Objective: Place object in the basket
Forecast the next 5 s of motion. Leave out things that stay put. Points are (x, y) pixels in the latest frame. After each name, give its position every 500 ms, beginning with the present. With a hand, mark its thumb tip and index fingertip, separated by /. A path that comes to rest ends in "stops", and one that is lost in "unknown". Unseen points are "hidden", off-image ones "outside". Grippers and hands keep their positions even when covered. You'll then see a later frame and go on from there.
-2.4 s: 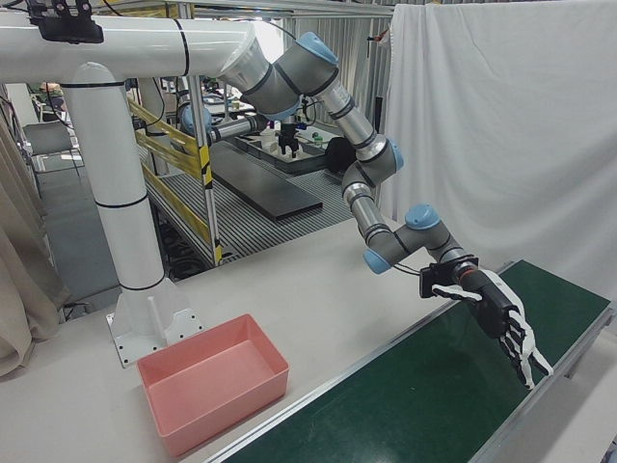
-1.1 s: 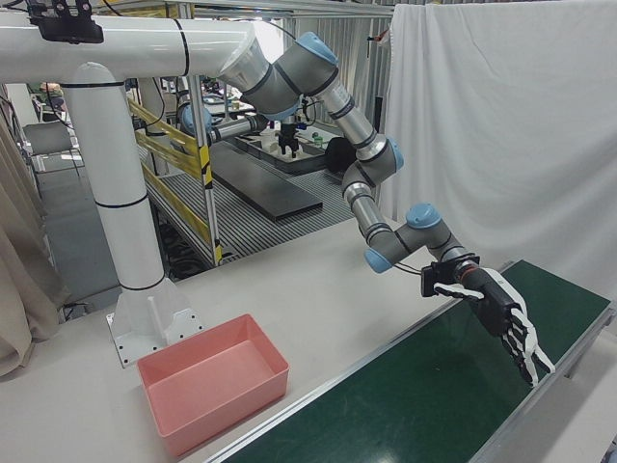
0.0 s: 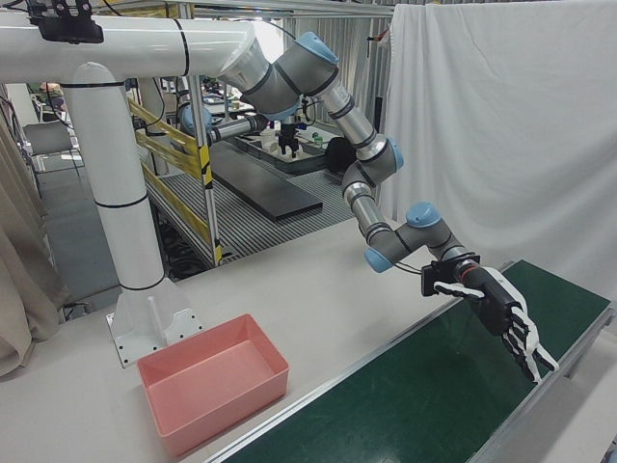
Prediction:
clear plastic bottle with red cap: hidden hidden hidden (222, 461) (241, 461) (266, 459) (292, 458) (312, 448) (331, 437) (350, 426) (365, 413)
white and black robot hand: (435, 286)/(557, 368) (435, 285)/(556, 368) (435, 285)/(555, 367) (435, 285)/(555, 367) (435, 285)/(555, 367) (434, 285)/(555, 367) (434, 285)/(554, 367) (427, 291)/(548, 373) (419, 298)/(541, 381) (409, 306)/(532, 389) (384, 315)/(504, 408)

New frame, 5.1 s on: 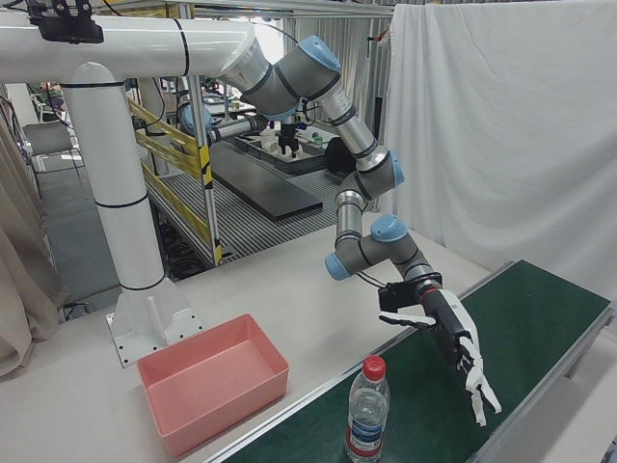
clear plastic bottle with red cap: (368, 411) (382, 401) (395, 390) (408, 380) (411, 366) (406, 350) (401, 333) (368, 316) (311, 300) (263, 289) (234, 290)
white and black robot hand: (379, 316)/(499, 411) (371, 320)/(488, 419) (366, 324)/(482, 426) (364, 329)/(482, 432) (360, 326)/(467, 417) (355, 316)/(439, 382) (349, 306)/(412, 347) (320, 294)/(366, 322) (273, 280)/(304, 307) (235, 271)/(251, 296) (214, 269)/(220, 298)

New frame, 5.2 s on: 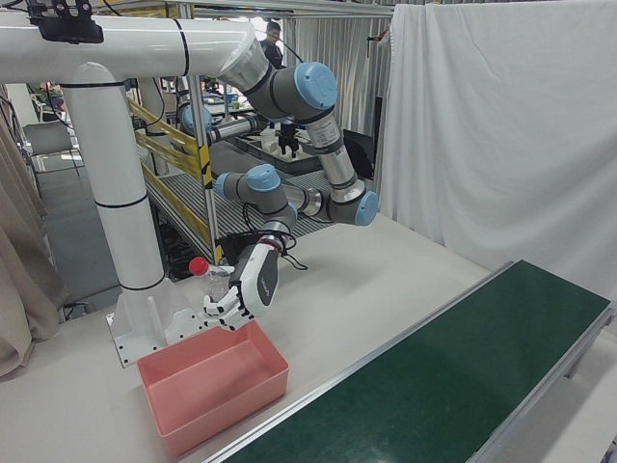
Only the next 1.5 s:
clear plastic bottle with red cap: (222, 290) (216, 344) (208, 387) (196, 403)
white and black robot hand: (205, 268)/(206, 298) (196, 260)/(202, 308) (190, 253)/(200, 316) (194, 246)/(203, 321)

